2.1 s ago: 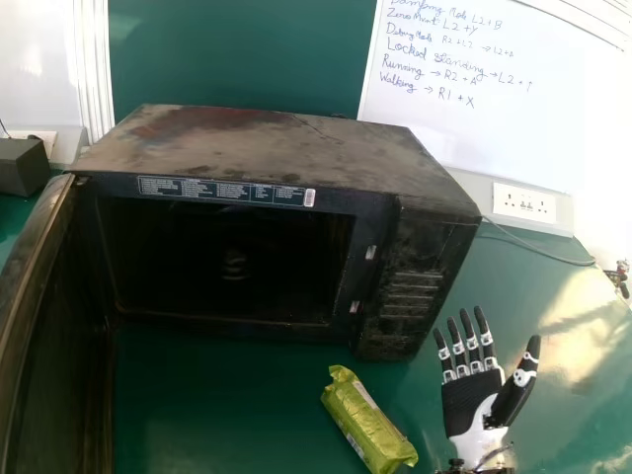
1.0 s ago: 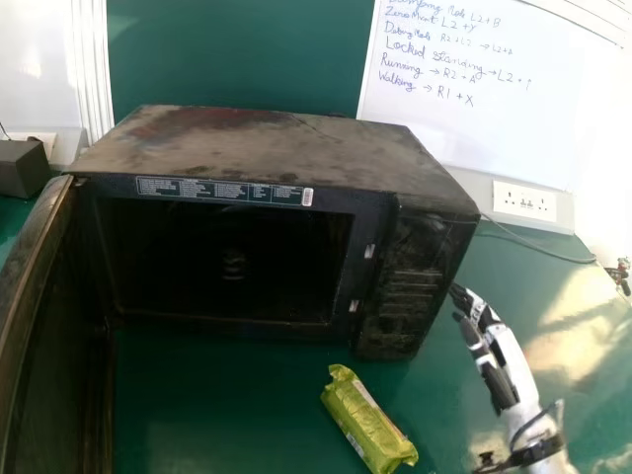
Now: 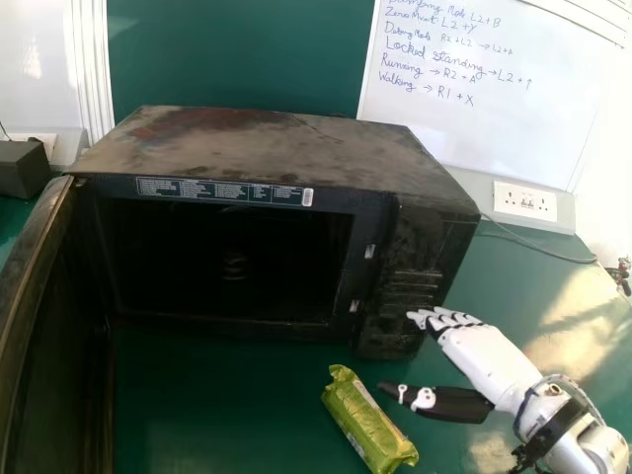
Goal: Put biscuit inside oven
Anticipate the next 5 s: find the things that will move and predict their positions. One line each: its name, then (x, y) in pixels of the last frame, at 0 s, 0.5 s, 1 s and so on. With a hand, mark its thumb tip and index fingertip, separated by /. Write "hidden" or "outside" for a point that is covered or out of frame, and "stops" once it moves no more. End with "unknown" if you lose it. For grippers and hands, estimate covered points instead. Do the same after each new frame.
green biscuit packet: (368, 420) (368, 420) (368, 420) (368, 420) (367, 420) (365, 420) (363, 420) (358, 414) (360, 411) (361, 409) (350, 409)
right robot hand: (379, 385)/(408, 315) (370, 412)/(400, 337) (356, 426)/(388, 354) (343, 434)/(377, 367) (342, 439)/(374, 375) (341, 443)/(371, 383) (340, 444)/(369, 389) (338, 435)/(367, 385) (341, 417)/(372, 388) (342, 405)/(375, 388) (334, 406)/(367, 389)

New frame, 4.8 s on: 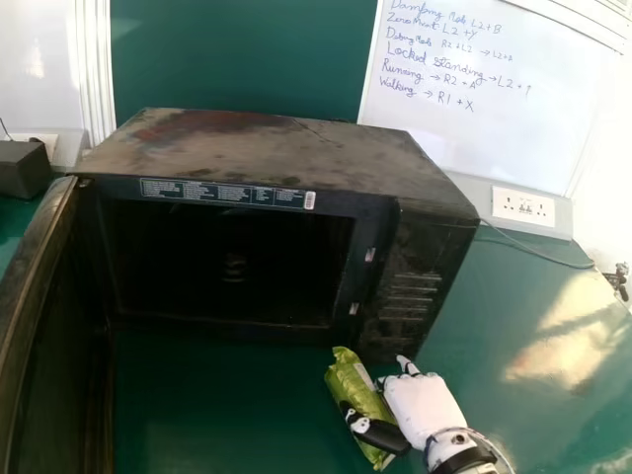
green biscuit packet: (360, 408) (335, 412) (318, 395) (301, 378) (284, 361) (261, 337) (237, 312) (235, 274) (246, 255) (257, 244) (262, 246)
right robot hand: (342, 403)/(374, 386) (322, 410)/(355, 393) (305, 392)/(340, 374) (288, 374)/(325, 355) (272, 355)/(309, 337) (247, 329)/(285, 313) (223, 302)/(262, 288) (221, 263)/(258, 253) (232, 242)/(267, 235) (241, 230)/(276, 224) (246, 232)/(281, 228)

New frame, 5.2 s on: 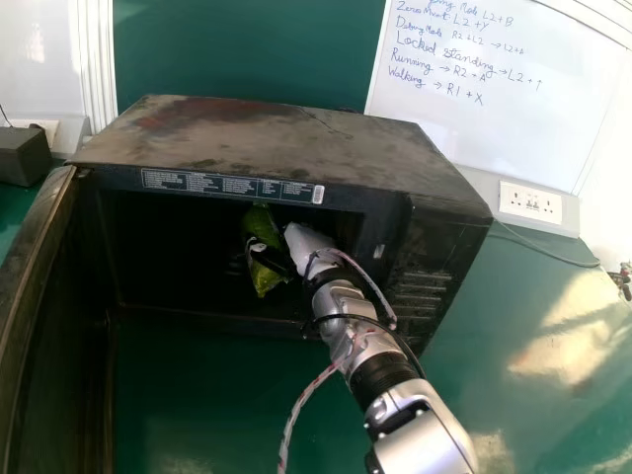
right robot hand: (247, 236)/(281, 231) (248, 241)/(281, 236) (243, 244)/(278, 236) (235, 247)/(274, 232) (227, 249)/(271, 228) (223, 244)/(267, 217) (220, 239)/(272, 208) (234, 258)/(285, 207) (265, 290)/(307, 216) (304, 319)/(335, 233) (352, 340)/(367, 250)

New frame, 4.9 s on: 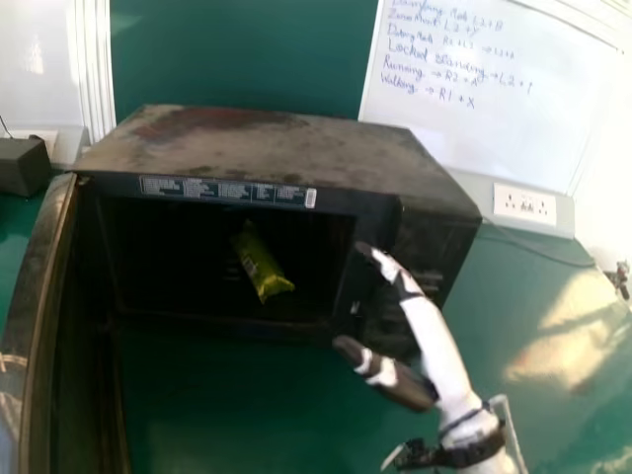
black microwave oven door: (62, 353) (62, 353) (62, 353) (64, 353) (76, 357) (101, 360) (132, 358) (177, 345) (213, 322) (224, 301) (227, 277)
right robot hand: (336, 342)/(357, 246) (419, 332)/(404, 268) (502, 323)/(451, 290) (568, 316)/(488, 310) (565, 323)/(490, 318) (561, 323)/(487, 319) (554, 325)/(479, 320) (550, 326)/(475, 321) (549, 329)/(473, 322) (547, 333)/(472, 328) (545, 335)/(470, 330)
left robot hand: outside outside outside outside (2, 468)/(36, 421) (16, 470)/(76, 421) (28, 459)/(108, 398) (40, 409)/(140, 348) (63, 351)/(166, 305) (97, 310)/(190, 283) (135, 287)/(208, 276)

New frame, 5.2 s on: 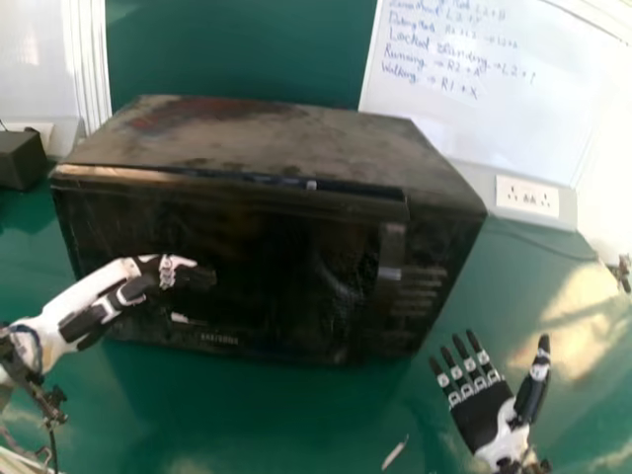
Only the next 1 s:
left robot hand: (151, 281)/(213, 276) (116, 307)/(188, 292) (81, 332)/(163, 308)

